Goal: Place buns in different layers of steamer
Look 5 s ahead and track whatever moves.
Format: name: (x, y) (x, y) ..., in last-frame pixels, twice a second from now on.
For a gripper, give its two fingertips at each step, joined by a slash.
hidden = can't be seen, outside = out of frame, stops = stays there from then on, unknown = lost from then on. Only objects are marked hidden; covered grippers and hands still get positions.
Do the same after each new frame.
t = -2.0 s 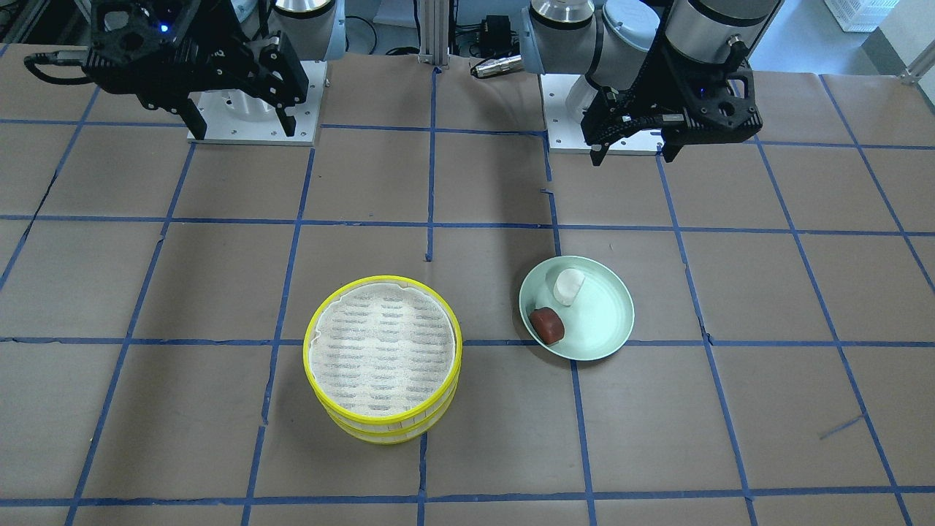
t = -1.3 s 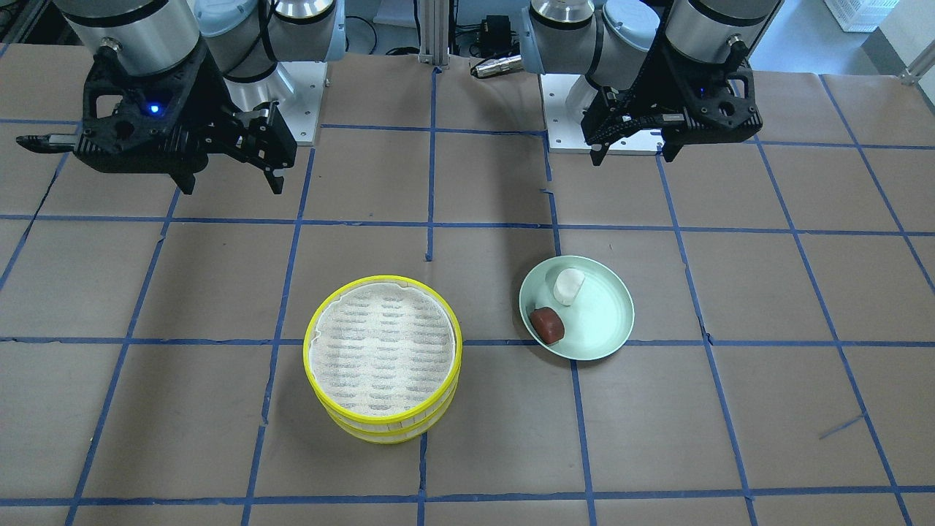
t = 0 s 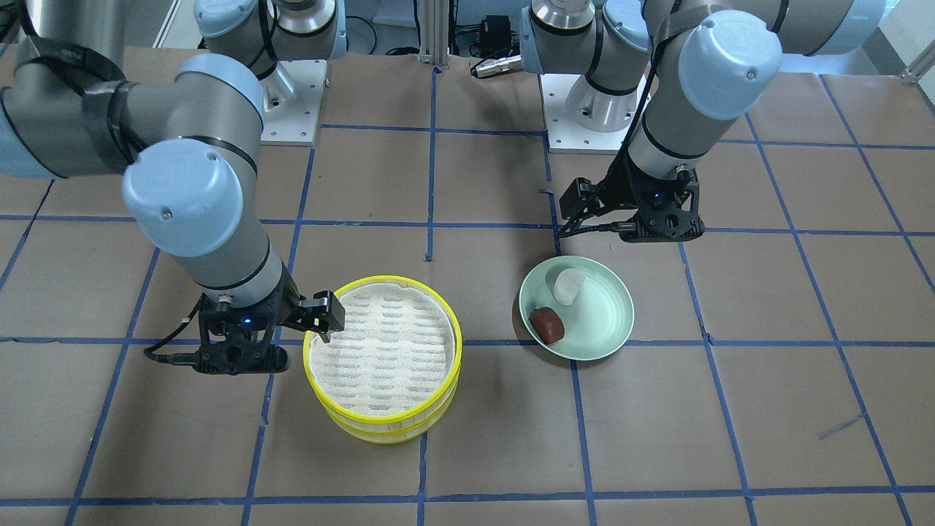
yellow-rimmed steamer layer with white liner: (383, 354) (382, 351) (382, 349) (380, 346) (338, 335) (256, 336) (188, 343) (164, 346) stops
white bun: (568, 285) (568, 285) (568, 285) (568, 285) hidden hidden hidden hidden hidden (503, 291) (469, 314)
robot's left gripper: (631, 224)/(573, 225) (609, 244)/(556, 238) (596, 262)/(549, 246) (594, 282)/(548, 260) (595, 298)/(549, 275) (595, 300)/(553, 280) (579, 296)/(562, 288) (571, 296)/(570, 296) (571, 299)/(570, 299) (542, 293)/(541, 292) (459, 289)/(458, 289)
robot's right gripper: (324, 333)/(258, 335) (336, 341)/(279, 342) (323, 342)/(299, 343) (308, 340)/(302, 340) (276, 326)/(270, 326) (175, 330)/(168, 330) (98, 350)/(92, 351) (84, 354)/(77, 355) stops

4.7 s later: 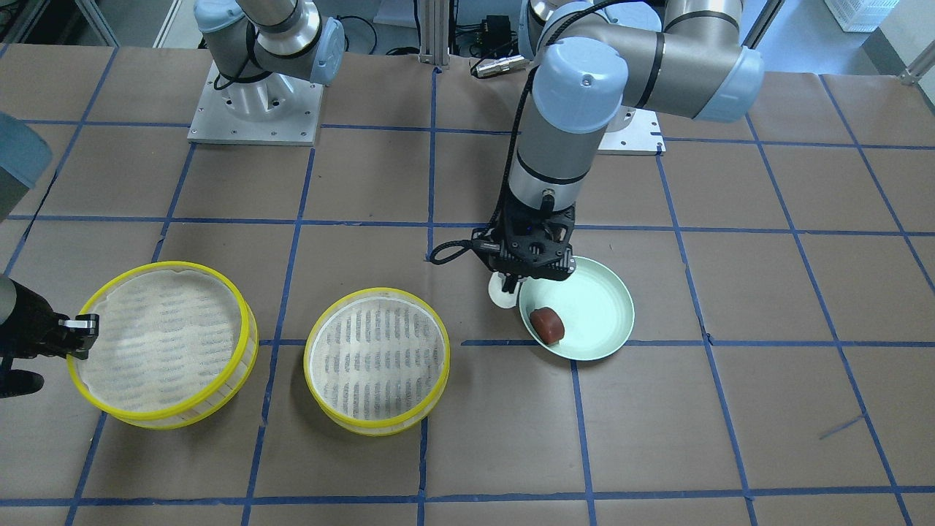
yellow-rimmed steamer layer with white liner: (164, 345) (164, 345) (182, 343) (229, 337) (277, 332) (342, 333) (356, 337) (363, 342) (369, 346) stops
white bun: (503, 291) (442, 332) (398, 363) (379, 376) (360, 389) hidden hidden hidden hidden hidden hidden
robot's left gripper: (507, 287)/(505, 286) (427, 305)/(425, 304) (415, 330)/(397, 328) (468, 322)/(415, 314) (566, 301)/(517, 302) (577, 296)/(533, 306) (562, 306)/(521, 317) (558, 321)/(520, 331) (545, 328)/(535, 330) (552, 326)/(542, 329) (538, 310)/(527, 313)
robot's right gripper: (85, 352)/(78, 353) (86, 351)/(79, 352) (86, 351)/(79, 352) (100, 343)/(93, 344) (197, 323)/(191, 322) (271, 316)/(265, 315) (291, 331)/(285, 330) (298, 332)/(292, 331) (299, 330)/(293, 329) (309, 329)/(304, 328) (307, 330)/(302, 329)

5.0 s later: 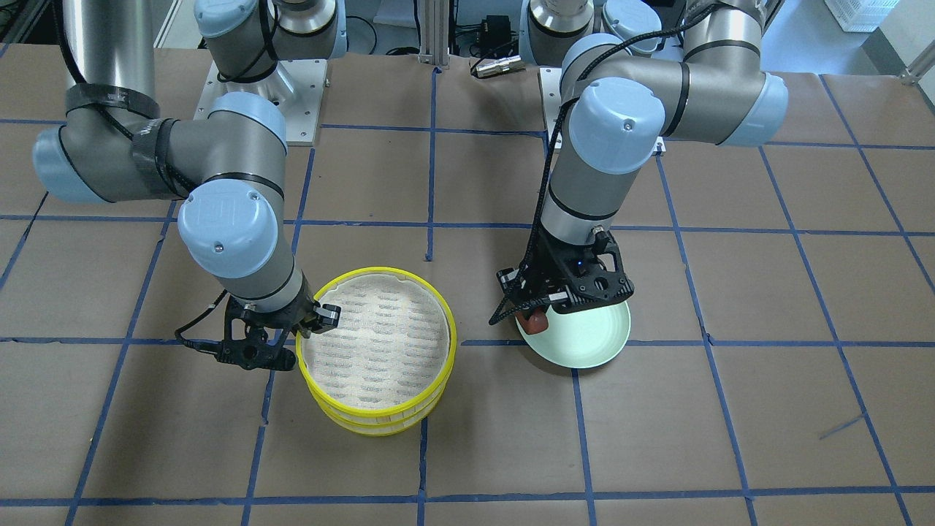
brown bun: (533, 317) (522, 280) (513, 254) (507, 244) (484, 249) (436, 285) (377, 346) (346, 349) (342, 321) stops
robot's left gripper: (538, 311)/(527, 313) (528, 282)/(516, 284) (516, 242)/(504, 244) (512, 233)/(500, 234) (494, 239)/(481, 239) (451, 264)/(438, 262) (386, 319)/(371, 315) (395, 320)/(332, 301) (424, 312)/(360, 282) (531, 243)/(468, 215) (606, 175)/(542, 162)
robot's right gripper: (307, 330)/(302, 329) (307, 330)/(301, 329) (305, 331)/(300, 330) (303, 331)/(297, 330) (303, 330)/(294, 329) (293, 332)/(233, 325) (240, 234)/(164, 225) (259, 162)/(179, 158) (264, 180)/(186, 177) stops

